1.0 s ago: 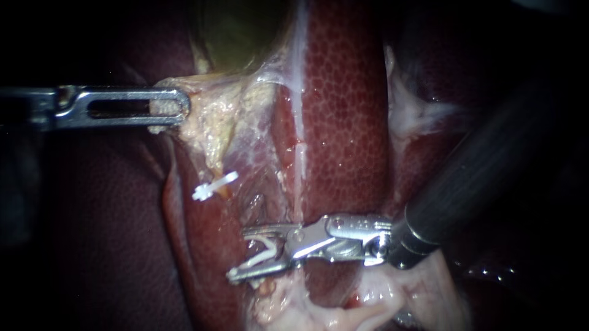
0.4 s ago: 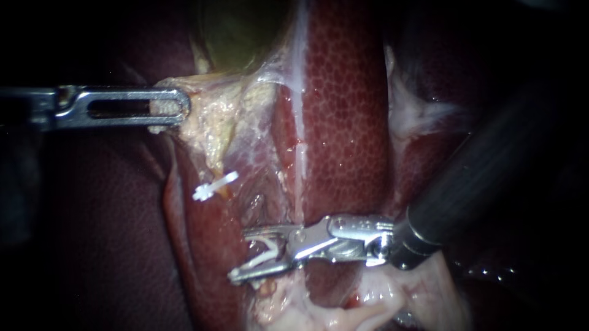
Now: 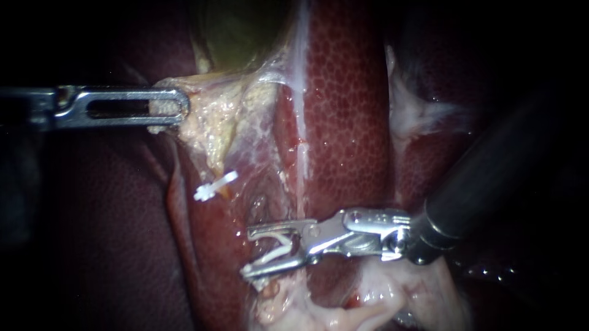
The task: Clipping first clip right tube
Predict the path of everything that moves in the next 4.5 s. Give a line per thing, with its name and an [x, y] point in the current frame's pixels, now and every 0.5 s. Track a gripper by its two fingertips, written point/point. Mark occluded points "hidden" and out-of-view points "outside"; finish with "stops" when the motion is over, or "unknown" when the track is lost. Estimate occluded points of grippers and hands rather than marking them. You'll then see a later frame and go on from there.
white surgical clip: [271, 250] [293, 243] [333, 239] [346, 234] [336, 237] [322, 242] [307, 249] [299, 252] [296, 252] [294, 253]
right gripper: [243, 274]/[249, 233] [268, 268]/[266, 229] [308, 264]/[304, 225] [322, 257]/[318, 220] [311, 262]/[307, 224] [297, 266]/[293, 229] [283, 273]/[280, 235] [276, 275]/[273, 238] [272, 269]/[271, 244] [268, 264]/[269, 249]

